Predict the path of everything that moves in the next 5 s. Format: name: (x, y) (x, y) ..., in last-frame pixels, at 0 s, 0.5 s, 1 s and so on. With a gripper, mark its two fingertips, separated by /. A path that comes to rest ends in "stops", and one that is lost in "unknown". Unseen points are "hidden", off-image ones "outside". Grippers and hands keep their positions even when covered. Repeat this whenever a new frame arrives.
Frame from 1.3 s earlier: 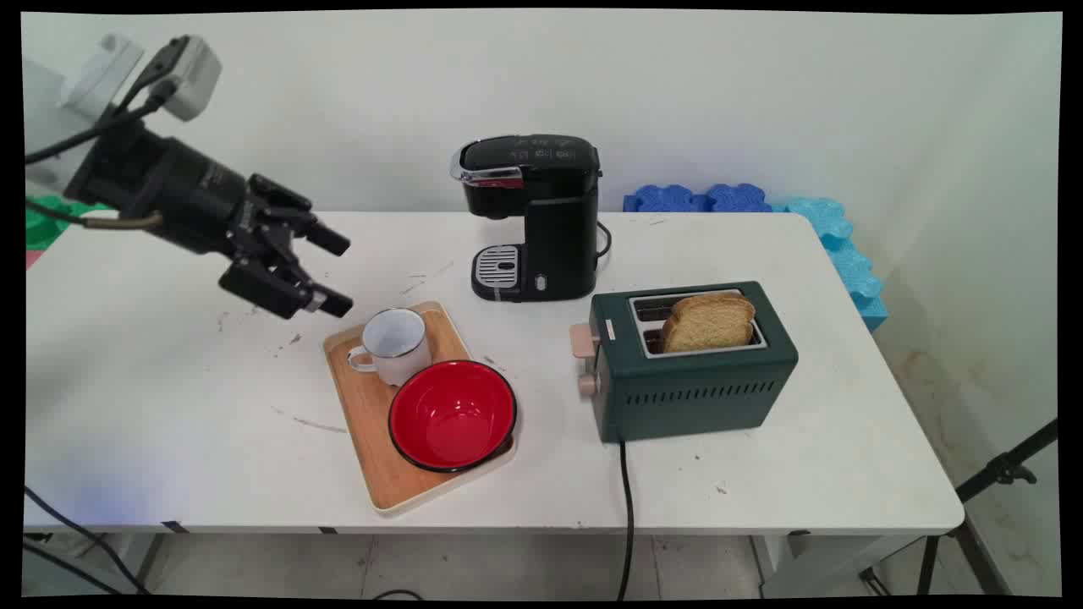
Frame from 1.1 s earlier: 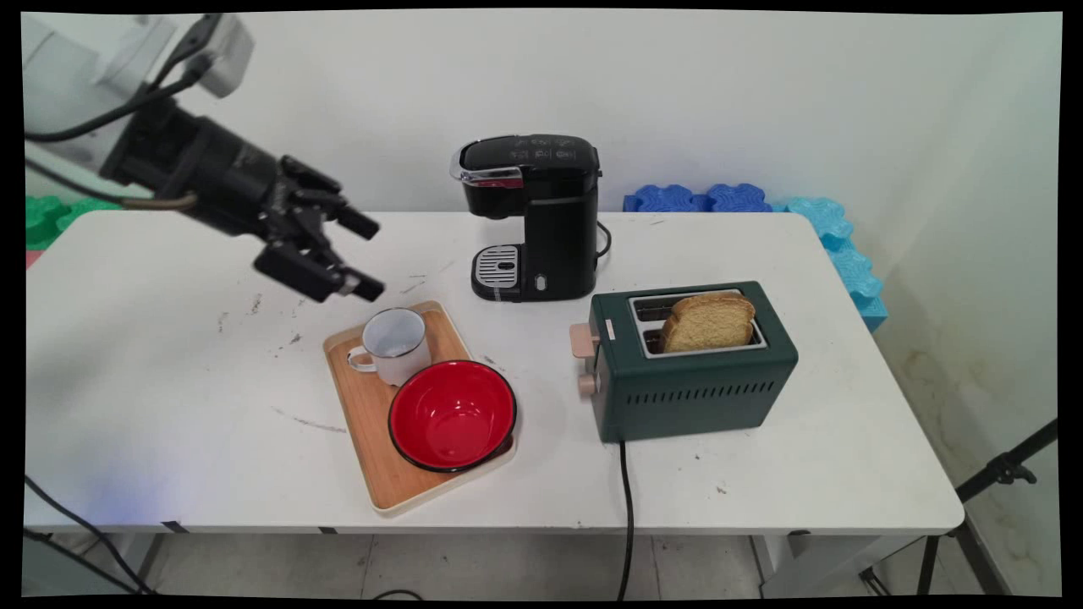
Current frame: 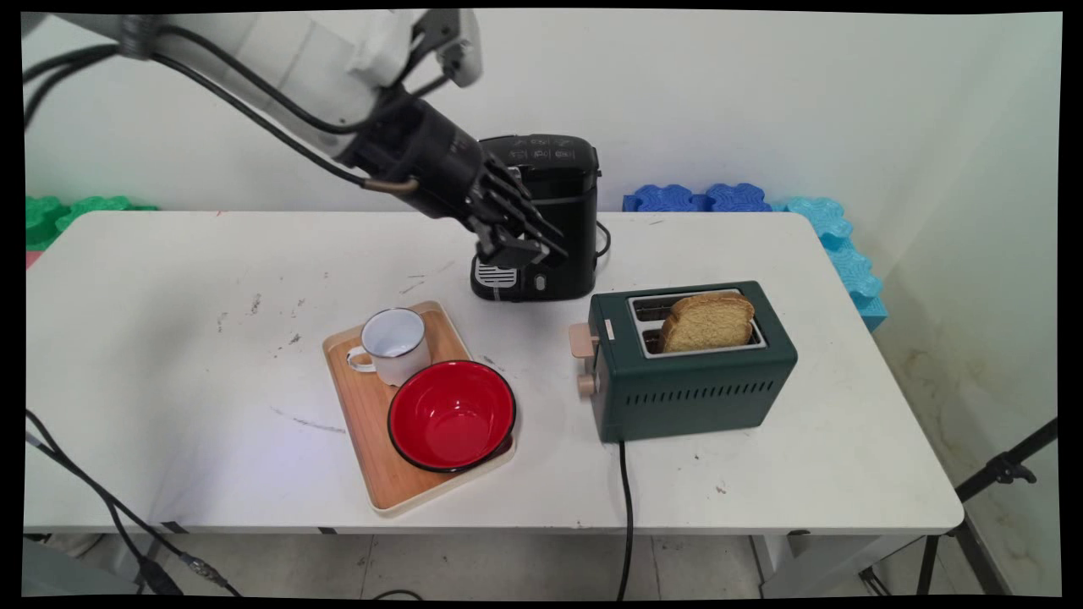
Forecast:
pink toaster lever: (582, 340) (582, 340) (582, 340) (582, 340) (584, 341) (584, 345) (582, 350) (582, 356) (582, 359) stops
robot gripper: (562, 237)/(565, 254) (580, 270)/(580, 277) (584, 296)/(582, 303) (586, 310)/(585, 317) (590, 323)/(588, 330) (591, 333)/(589, 339) (589, 339)/(587, 346) (589, 344)/(587, 351) stops

